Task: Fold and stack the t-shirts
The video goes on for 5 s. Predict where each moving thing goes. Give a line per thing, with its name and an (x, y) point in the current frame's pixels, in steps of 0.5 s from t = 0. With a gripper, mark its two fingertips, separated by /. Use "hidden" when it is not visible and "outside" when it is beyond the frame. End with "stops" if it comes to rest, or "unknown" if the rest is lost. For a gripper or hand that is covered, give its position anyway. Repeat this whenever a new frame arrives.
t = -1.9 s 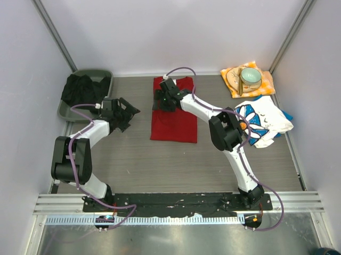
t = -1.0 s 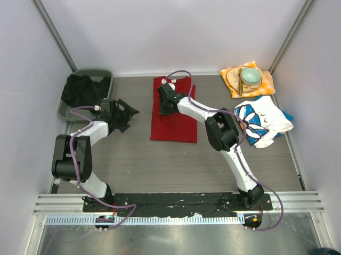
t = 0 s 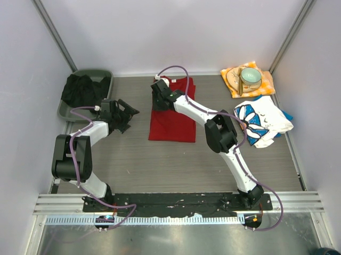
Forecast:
red t-shirt: (173, 110) (173, 110) (173, 110) (173, 110) (173, 110) (173, 110) (175, 110) (175, 110) (175, 110) (174, 111) (170, 125)
robot's left gripper: (129, 125)/(138, 111) (131, 126)/(139, 112) (143, 127)/(154, 116) (144, 134)/(156, 125) (149, 134)/(160, 126) (152, 137)/(160, 131) (158, 136)/(158, 136) (158, 136)/(158, 136) (158, 136)/(158, 136) (157, 138)/(158, 138) (151, 155)/(151, 155)
robot's right gripper: (153, 109)/(157, 109) (151, 110)/(167, 108) (178, 116)/(196, 116) (194, 138)/(211, 139) (195, 141)/(212, 143) (196, 140)/(212, 143) (201, 137)/(215, 141) (193, 137)/(206, 142) (191, 135)/(199, 139) (194, 137)/(194, 138) (195, 149)/(195, 149)

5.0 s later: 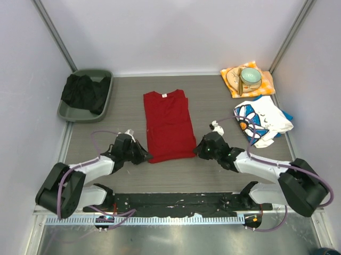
red t-shirt: (169, 127) (167, 126) (166, 118) (166, 115) (167, 114) (166, 111) (166, 110) (166, 111) (166, 117) (169, 134) (168, 136)
robot's left gripper: (151, 156)/(151, 156) (146, 152)/(146, 152) (145, 126)/(145, 126) (146, 106)/(146, 106) (146, 105)/(146, 105) (132, 105)/(143, 93) (145, 100)/(157, 89) (155, 113)/(166, 104) (154, 121)/(165, 112) (157, 139)/(169, 132) (155, 122)/(169, 115)
robot's right gripper: (195, 150)/(195, 151) (192, 146)/(192, 146) (190, 118)/(190, 118) (187, 100)/(188, 100) (185, 96)/(185, 96) (176, 89)/(190, 94) (173, 87)/(188, 91) (168, 107)/(182, 111) (169, 121)/(183, 124) (175, 142)/(192, 142) (176, 122)/(194, 122)

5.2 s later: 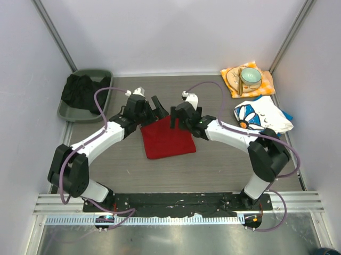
white and blue daisy-print t-shirt: (263, 121) (263, 121) (263, 121) (263, 121) (263, 121) (263, 121) (260, 122) (253, 124) (244, 126) stops
robot's left gripper: (153, 120)/(167, 113) (147, 130)/(161, 123) (149, 127)/(162, 120) (162, 138)/(175, 133) (163, 151)/(176, 146) (164, 151)/(177, 147) (166, 151)/(178, 147) (165, 151)/(178, 147) (165, 151)/(179, 146) (159, 140)/(174, 134) (142, 162)/(156, 153)
robot's right gripper: (173, 122)/(190, 122) (174, 124)/(191, 123) (190, 114)/(208, 115) (237, 102)/(252, 111) (251, 106)/(263, 118) (251, 114)/(262, 124) (248, 114)/(262, 123) (227, 121)/(244, 125) (232, 125)/(250, 129) (207, 110)/(225, 113) (195, 115)/(212, 117)

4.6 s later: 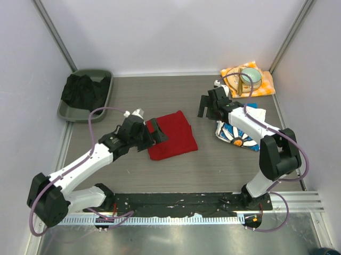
red t-shirt: (169, 136) (169, 136) (169, 136) (169, 136) (169, 136) (168, 136) (168, 136) (168, 137) (169, 138) (183, 115) (216, 105)
robot's left gripper: (152, 145)/(167, 138) (141, 164)/(156, 154) (145, 162)/(159, 152) (151, 156)/(162, 147) (155, 152)/(156, 152) (153, 152)/(154, 152) (153, 152)/(153, 152) (151, 152)/(152, 151) (151, 150)/(152, 150) (165, 126)/(165, 126) (196, 114)/(196, 114)
robot's right gripper: (202, 114)/(219, 117) (194, 115)/(211, 117) (194, 115)/(211, 117) (194, 116)/(211, 117) (190, 118)/(206, 120) (174, 119)/(188, 120) (172, 119)/(184, 120) (177, 123)/(178, 123) (181, 123)/(182, 123) (191, 98)/(192, 98) (231, 89)/(233, 90)

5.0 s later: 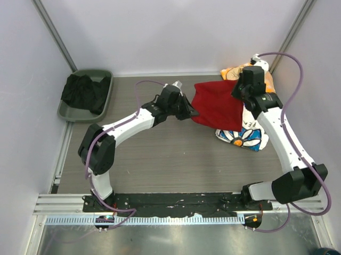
red t-shirt: (219, 105) (238, 111) (239, 117) (240, 122) (240, 124) stops
robot's left gripper: (198, 114)/(198, 114) (219, 114)/(219, 114) (219, 123)/(219, 122) (219, 129)/(219, 129) (213, 132)/(226, 129) (207, 132)/(222, 130) (210, 104)/(225, 102) (221, 107)/(234, 104) (233, 104)/(242, 99) (231, 112)/(239, 107) (220, 113)/(229, 108)
robot's right gripper: (235, 89)/(236, 90) (251, 94)/(252, 94) (257, 101)/(258, 101) (260, 111)/(261, 112) (261, 115)/(263, 117) (262, 99)/(276, 113) (238, 105)/(253, 116) (237, 110)/(252, 122) (235, 123)/(250, 134) (236, 127)/(252, 139) (238, 132)/(253, 144)

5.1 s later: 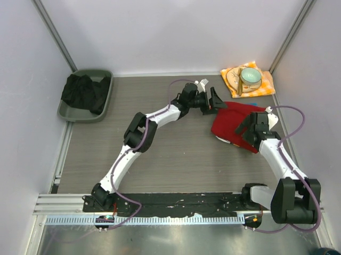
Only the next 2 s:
robot's left gripper: (219, 112)/(227, 107) (201, 98)/(215, 96) (142, 122)/(161, 121) (118, 126)/(138, 121) (114, 132)/(133, 125)
robot's right gripper: (240, 132)/(255, 143) (235, 107)/(250, 117) (209, 109)/(226, 114) (197, 112)/(216, 113) (204, 109)/(223, 111)

